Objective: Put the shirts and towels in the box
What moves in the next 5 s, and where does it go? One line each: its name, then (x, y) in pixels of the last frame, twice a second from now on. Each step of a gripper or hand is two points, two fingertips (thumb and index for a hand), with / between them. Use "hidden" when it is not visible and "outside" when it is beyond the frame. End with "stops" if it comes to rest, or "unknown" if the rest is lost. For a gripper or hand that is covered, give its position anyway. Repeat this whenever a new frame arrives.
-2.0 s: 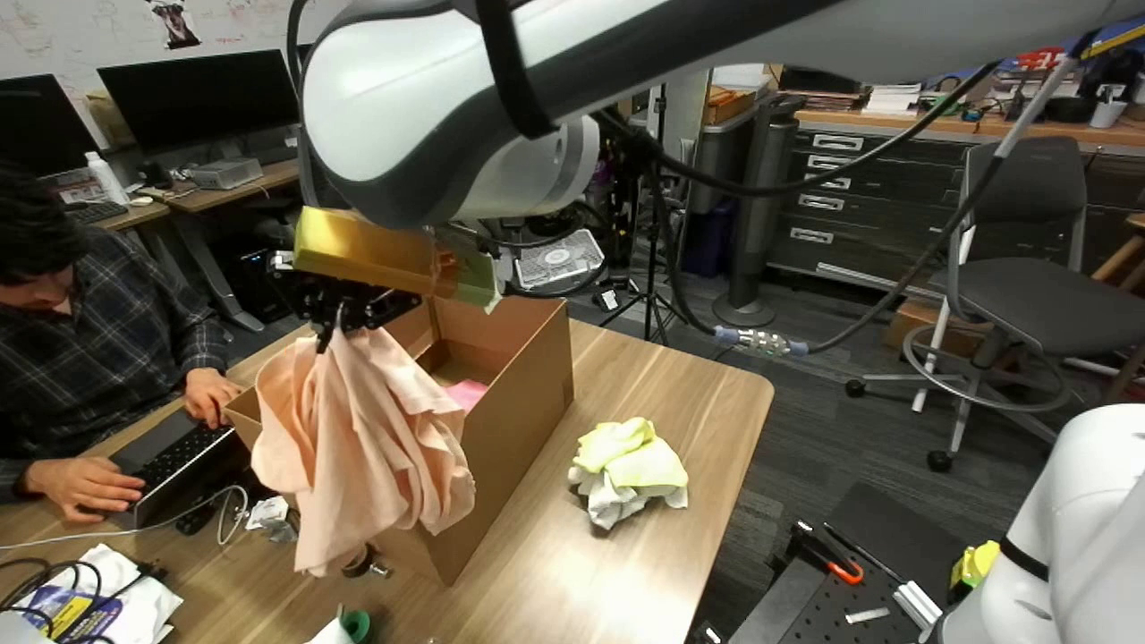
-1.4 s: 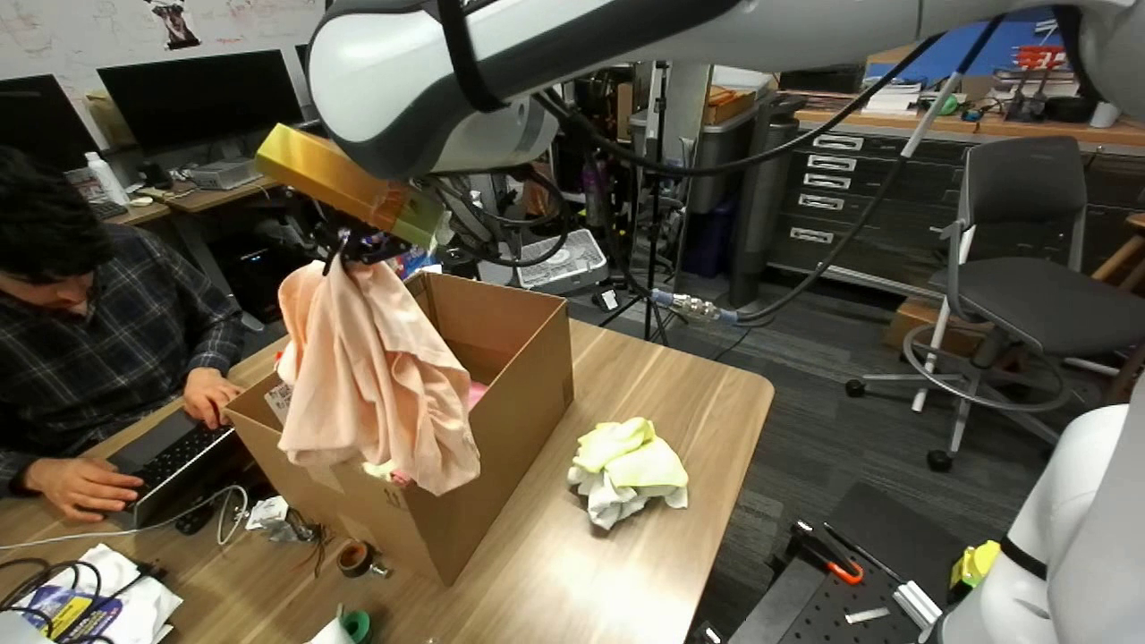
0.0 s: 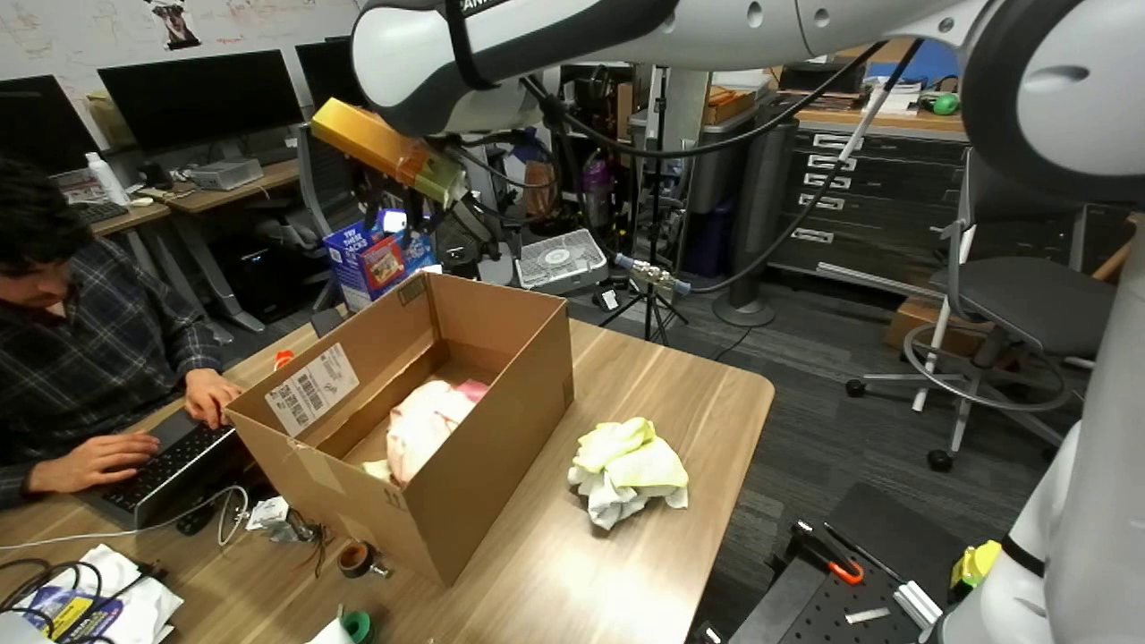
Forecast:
hand on the left: (129, 440)/(159, 442) (134, 455)/(165, 469) (137, 453)/(169, 461) (137, 453)/(169, 457) (135, 454)/(167, 458) (136, 457)/(170, 465) (130, 458)/(162, 465) (120, 465)/(146, 477) (118, 467)/(143, 480) (124, 462)/(151, 472) (136, 451)/(168, 457)
hand on the right: (190, 411)/(211, 422) (190, 414)/(208, 426) (186, 421)/(198, 436) (182, 426)/(191, 443) (177, 428)/(188, 447) (184, 419)/(201, 434) (190, 413)/(208, 426) stops
gripper: (406, 243)/(373, 228) (479, 288)/(413, 281) (558, 319)/(497, 327) (594, 364)/(540, 379) (597, 410)/(547, 424) (606, 423)/(557, 434) (621, 425)/(573, 435) (632, 442)/(582, 452) (642, 456)/(594, 466) (642, 476)/(593, 485) (634, 460)/(587, 469)

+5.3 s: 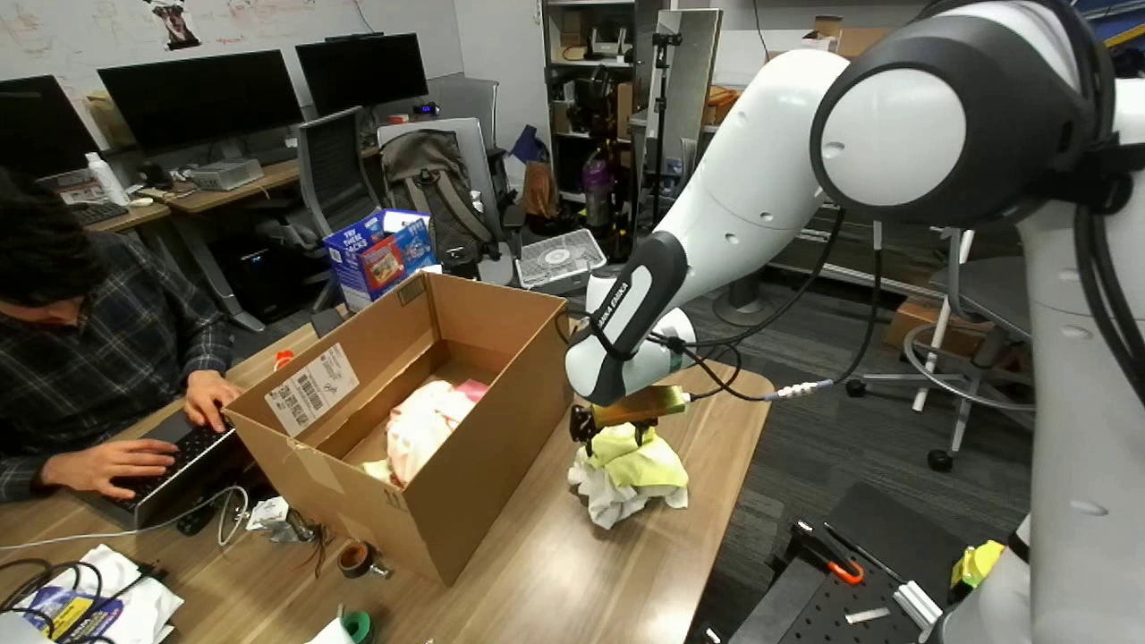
yellow cloth: (633, 456) (637, 459) (641, 462) (634, 456) (628, 451) (620, 444) (588, 411) (558, 371) (512, 326) (483, 307) (439, 322)
white towel: (623, 487) (624, 488) (626, 490) (623, 488) (619, 485) (615, 481) (598, 461) (557, 433) (515, 408) (492, 396) (446, 431)
hand on the left: (143, 445)/(177, 449) (136, 449)/(169, 453) (129, 453)/(161, 456) (136, 451)/(168, 455) (142, 449)/(176, 454) (149, 447)/(183, 453) (140, 448)/(172, 455) (129, 457)/(158, 470) (127, 454)/(157, 460) stops
gripper: (637, 441)/(592, 452) (647, 443)/(602, 455) (646, 457)/(601, 470) (633, 454)/(593, 465) (616, 457)/(601, 461) (603, 441)/(594, 443) (576, 399)/(566, 399) (542, 356)/(532, 355) (499, 308)/(487, 304) (468, 285)/(455, 281) (427, 287)/(411, 282)

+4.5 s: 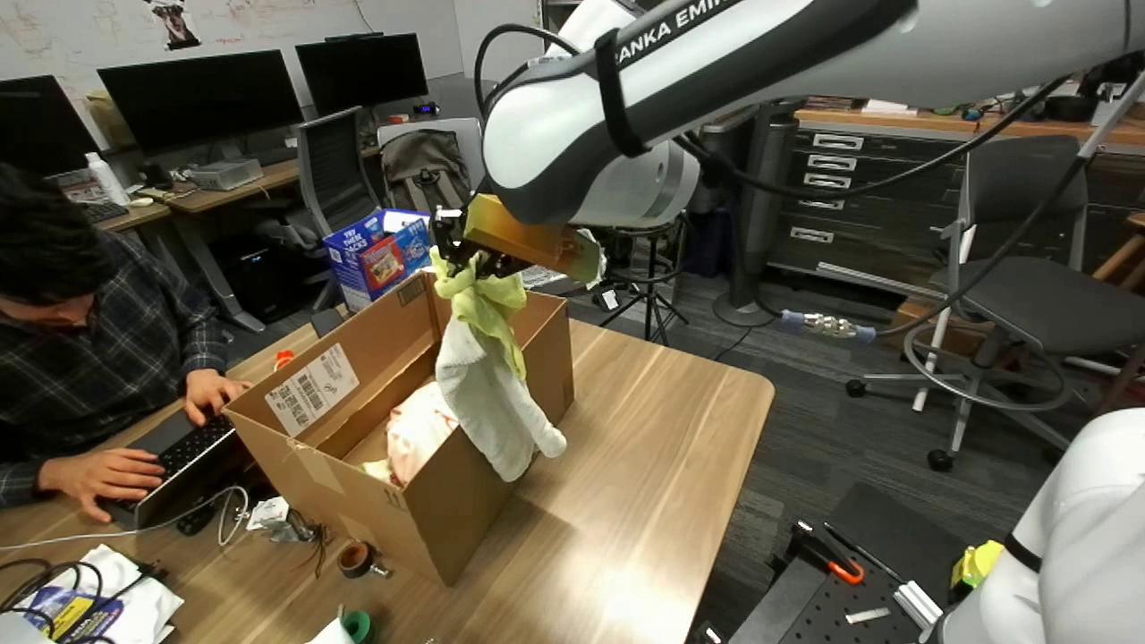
yellow cloth: (481, 306) (437, 323) (379, 347) (329, 368) (320, 354) (334, 279) (350, 237) (367, 199) (390, 222) (426, 429) (426, 429)
white towel: (490, 395) (443, 433) (381, 485) (339, 520) (320, 481) (305, 409) (332, 359) (361, 310) (393, 314) (419, 438) (419, 438)
hand on the left: (129, 453)/(159, 458) (129, 454)/(159, 459) (136, 453)/(168, 456) (145, 441)/(179, 443) (123, 460)/(154, 467) (132, 456)/(164, 464) (132, 456)/(164, 464) (131, 456)/(163, 465) (134, 453)/(168, 462) (154, 439)/(192, 444) (136, 454)/(169, 462)
gripper: (466, 284)/(452, 280) (423, 288)/(407, 284) (355, 327)/(333, 324) (296, 353)/(269, 351) (291, 329)/(269, 326) (308, 252)/(289, 246) (326, 188)/(309, 180) (343, 144)/(329, 135) (373, 148)/(337, 129) (430, 174)/(353, 151) (471, 190)/(387, 180)

